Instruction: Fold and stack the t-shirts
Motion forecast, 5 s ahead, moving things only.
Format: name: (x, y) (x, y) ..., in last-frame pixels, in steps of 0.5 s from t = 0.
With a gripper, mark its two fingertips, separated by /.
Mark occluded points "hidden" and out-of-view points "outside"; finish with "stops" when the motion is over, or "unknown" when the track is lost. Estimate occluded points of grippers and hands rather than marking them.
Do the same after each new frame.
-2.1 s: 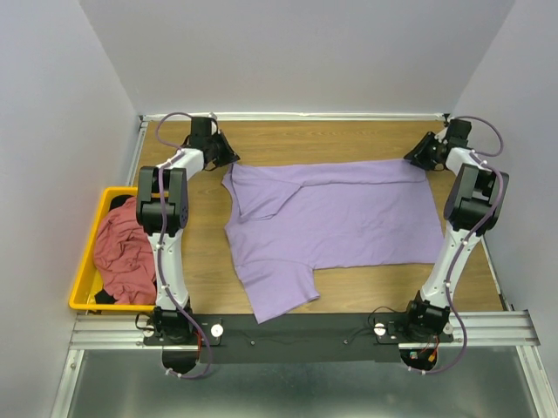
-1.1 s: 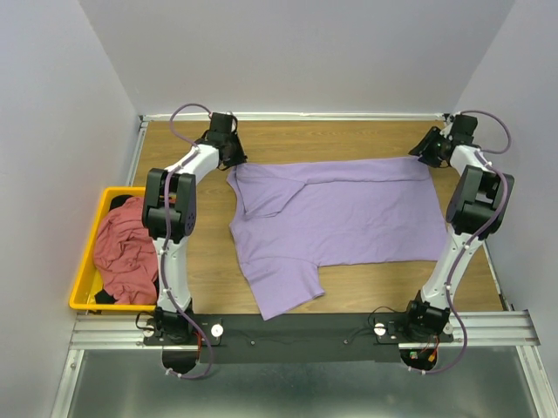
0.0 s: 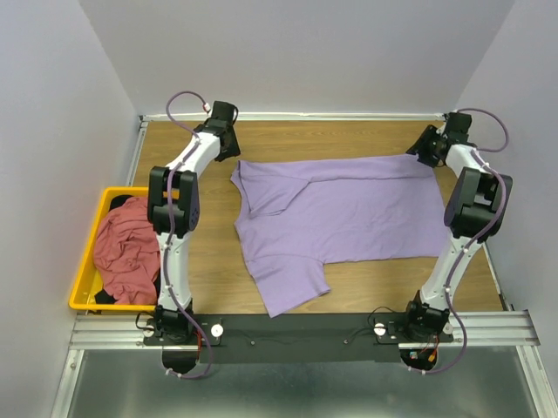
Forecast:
robot's left gripper: (223, 158)/(234, 154) (273, 185)/(283, 187) (286, 201)/(294, 204) (284, 200)/(289, 202) (286, 203)/(287, 203) (286, 188)/(286, 188) (264, 164)/(269, 166) (256, 174)/(267, 176) (239, 187)/(254, 186) (239, 195)/(253, 194) (241, 199)/(255, 198)
robot's right gripper: (406, 151)/(417, 158) (358, 173)/(370, 179) (363, 198)/(375, 204) (364, 200)/(376, 206) (364, 200)/(376, 206) (364, 200)/(376, 206) (356, 198)/(369, 204) (304, 189)/(310, 191) (281, 188)/(287, 191) stops

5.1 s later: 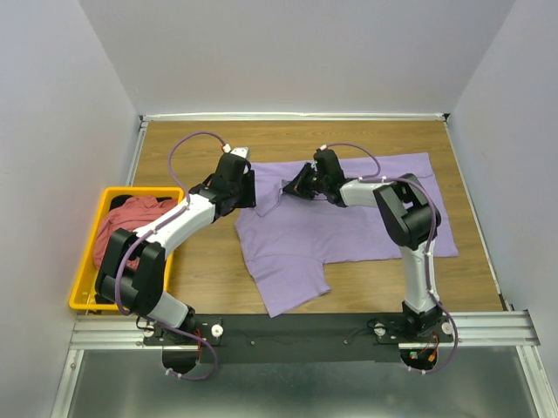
robot's left gripper: (241, 199)/(256, 199) (248, 205)/(260, 204) (255, 215)/(263, 213) (258, 216)/(263, 215) (259, 213)/(264, 212) (261, 213)/(261, 213) (260, 212)/(260, 212) (261, 218)/(261, 218) stops
robot's right gripper: (284, 189)/(284, 190) (291, 195)/(292, 195) (294, 200)/(295, 201) (294, 199)/(295, 199) (294, 199)/(295, 199) (294, 198)/(295, 198) (298, 193)/(299, 193) (306, 198)/(308, 198) (309, 203)/(311, 203) (308, 203)/(315, 202) (305, 200)/(314, 200)

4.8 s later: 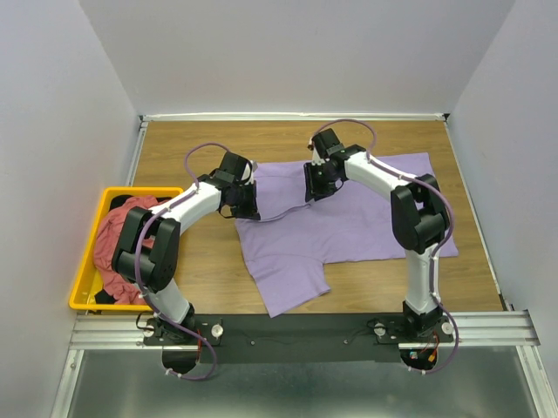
purple t-shirt: (336, 219) (336, 219) (335, 219) (335, 219) (334, 219) (337, 218) (340, 216) (343, 214) (344, 214) (344, 214) (344, 202)
robot's left gripper: (260, 218)/(260, 218) (260, 217)/(260, 217) (260, 218)/(260, 218) (254, 224)/(266, 222) (231, 175)/(239, 171) (239, 166)/(242, 164) (242, 164)/(242, 164) (240, 154)/(240, 154) (256, 157)/(260, 156) (267, 182)/(271, 182) (266, 165)/(270, 165)
robot's right gripper: (306, 200)/(315, 199) (307, 202)/(311, 202) (309, 203)/(310, 203) (315, 196)/(324, 196) (378, 162)/(388, 167) (392, 159)/(400, 165) (409, 157)/(415, 164) (416, 154)/(422, 162) (395, 156)/(406, 165) (359, 195)/(373, 201) (356, 181)/(371, 186)

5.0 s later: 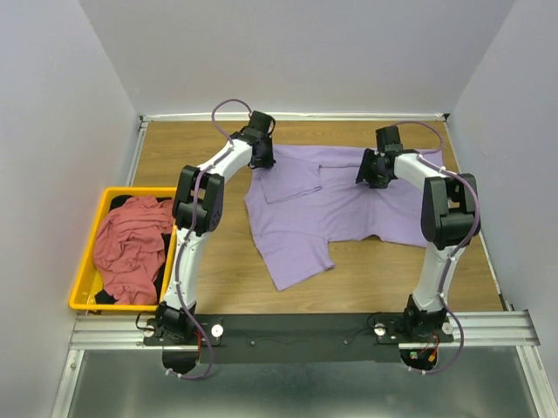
purple t-shirt: (344, 202) (338, 194) (338, 194) (338, 194) (338, 194) (333, 198) stops
robot's left gripper: (266, 165)/(270, 165) (231, 170)/(245, 168) (237, 220)/(250, 219) (247, 225)/(259, 224) (253, 227)/(253, 227) (242, 226)/(242, 226) stops
robot's right gripper: (356, 181)/(371, 186) (365, 176)/(387, 182) (391, 210)/(415, 220) (400, 219)/(423, 232) (403, 225)/(426, 239) (416, 233)/(434, 247) (425, 237)/(439, 252) (431, 236)/(441, 249) (441, 237)/(450, 249) stops

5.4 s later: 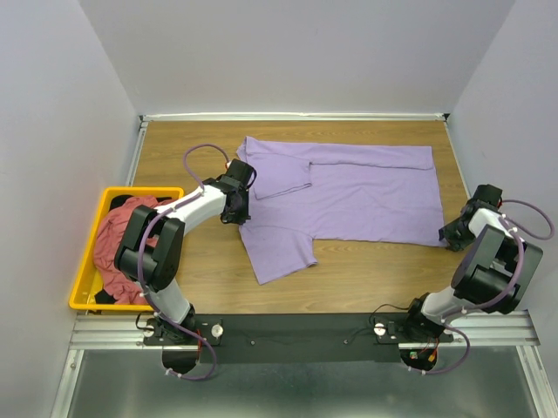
purple t-shirt: (333, 198) (331, 200) (328, 199) (328, 191) (329, 183) stops
robot's left gripper: (242, 222)/(242, 222) (238, 224)/(238, 224) (231, 213)/(231, 213) (231, 189)/(231, 189) (234, 175)/(234, 175) (235, 178)/(235, 178) (234, 176)/(234, 176) (226, 170)/(239, 168) (218, 194)/(232, 190) (243, 223)/(256, 220) (247, 226)/(259, 224)
robot's right gripper: (441, 239)/(447, 248) (442, 248)/(442, 248) (449, 234)/(449, 234) (446, 207)/(446, 207) (444, 200)/(444, 200) (439, 189)/(439, 189) (439, 187)/(439, 187) (435, 179)/(447, 188) (410, 188)/(423, 200) (316, 209)/(329, 215) (298, 208)/(309, 213)

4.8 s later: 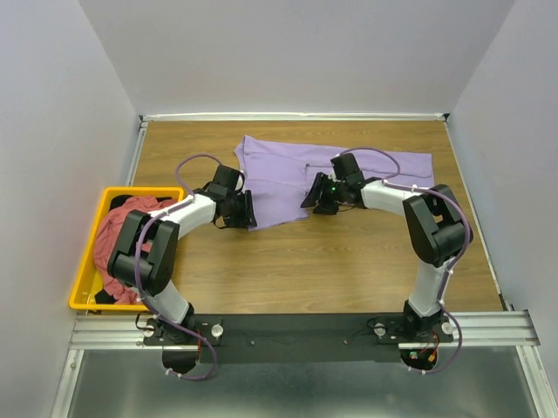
robot's left gripper: (246, 226)/(257, 224) (253, 224)/(257, 223) (258, 188)/(258, 188) (261, 150)/(261, 150) (263, 147)/(263, 147) (259, 158)/(266, 157) (236, 158)/(251, 153) (227, 205)/(241, 200) (228, 199)/(241, 191) (230, 194)/(238, 188) (231, 197)/(232, 197)
robot's right gripper: (301, 206)/(314, 212) (298, 211)/(304, 214) (298, 198)/(298, 198) (306, 160)/(306, 160) (305, 156)/(306, 157) (303, 154)/(312, 159) (327, 147)/(347, 153) (397, 195)/(415, 210) (421, 205)/(432, 226) (422, 206)/(431, 228) (426, 201)/(431, 217)

